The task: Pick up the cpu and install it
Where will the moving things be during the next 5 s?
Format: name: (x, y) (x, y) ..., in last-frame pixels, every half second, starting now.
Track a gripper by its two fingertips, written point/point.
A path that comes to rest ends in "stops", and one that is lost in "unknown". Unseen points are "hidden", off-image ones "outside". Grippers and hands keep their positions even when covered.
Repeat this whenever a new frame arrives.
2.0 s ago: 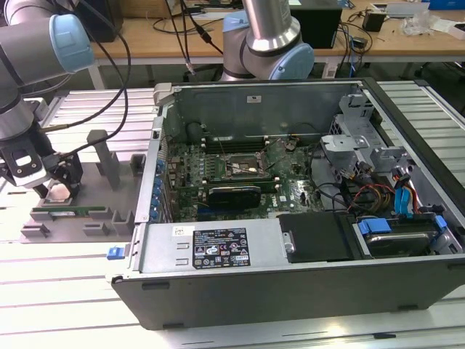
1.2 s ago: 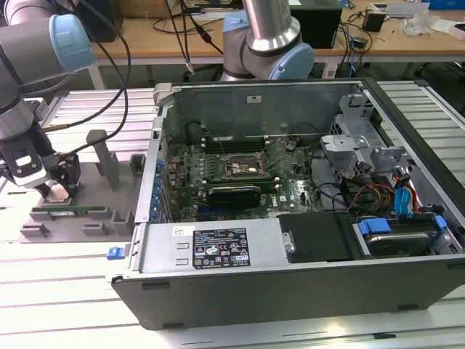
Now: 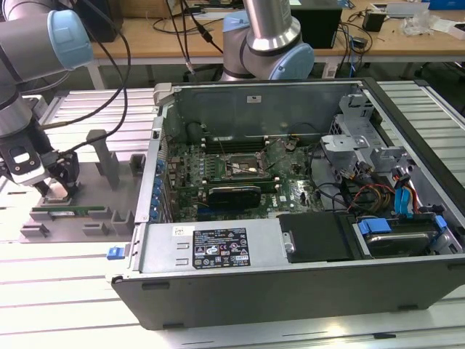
square silver CPU: (57, 192) (56, 191) (55, 190) (54, 188) (51, 184) (48, 179) (45, 174) (41, 169) (38, 165) (35, 159) (31, 153)
gripper: (70, 191)/(48, 192) (71, 191)/(48, 192) (69, 188)/(46, 189) (67, 185)/(43, 186) (65, 182)/(41, 183) (62, 176)/(38, 177) (59, 171)/(35, 173) (56, 166)/(31, 167) (54, 163)/(29, 164) (51, 156)/(25, 157) (48, 151)/(22, 152)

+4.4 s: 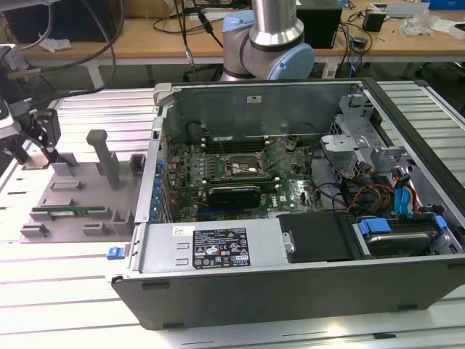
square silver CPU: (36, 161) (32, 154) (28, 148) (23, 142) (19, 134) (14, 125) (8, 115) (3, 107) (1, 103) (0, 99) (2, 97)
gripper: (51, 158)/(26, 159) (48, 152)/(22, 153) (45, 146)/(18, 147) (41, 139)/(14, 140) (37, 131)/(9, 132) (31, 121)/(3, 122) (26, 112)/outside (21, 103)/outside (17, 95)/outside (17, 94)/outside (21, 94)/outside

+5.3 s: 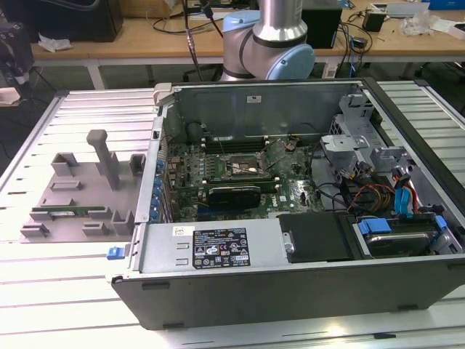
square silver CPU: (4, 97) (18, 96) (32, 96) (46, 95) (59, 95) (71, 94) (83, 94) (95, 93) (110, 93) (127, 92) (141, 91)
gripper: (26, 94)/outside (40, 94)/(9, 95) (54, 94)/(23, 94) (67, 93)/(36, 94) (81, 93)/(50, 94) (92, 93)/(62, 94) (103, 93)/(73, 94) (116, 93)/(86, 93) (131, 92)/(101, 93) (145, 92)/(115, 93) (160, 92)/(131, 93)

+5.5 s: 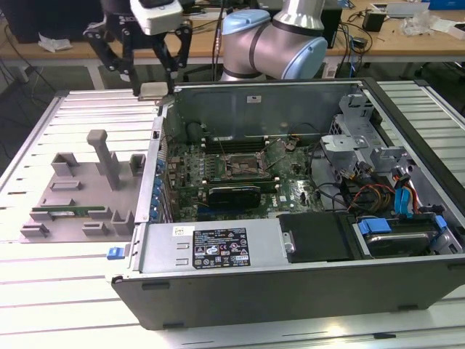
square silver CPU: (153, 91) (168, 91) (182, 90) (198, 89) (214, 89) (228, 88) (233, 92) (235, 96) (238, 101) (240, 106) (240, 111)
gripper: (172, 92)/(143, 93) (187, 92)/(158, 92) (201, 91)/(172, 92) (218, 91)/(189, 92) (233, 91)/(204, 92) (247, 91)/(218, 92) (254, 91)/(226, 92) (254, 95)/(226, 96) (254, 102)/(227, 103) (254, 109)/(227, 110) (255, 116)/(228, 116)

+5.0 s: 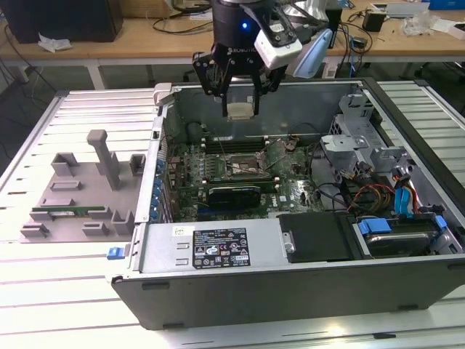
square silver CPU: (240, 111) (242, 117) (242, 122) (242, 127) (241, 131) (241, 134) stops
gripper: (255, 116)/(228, 116) (256, 121)/(230, 122) (256, 125)/(230, 126) (255, 130)/(230, 131) (254, 134)/(230, 135) (253, 136)/(229, 137) stops

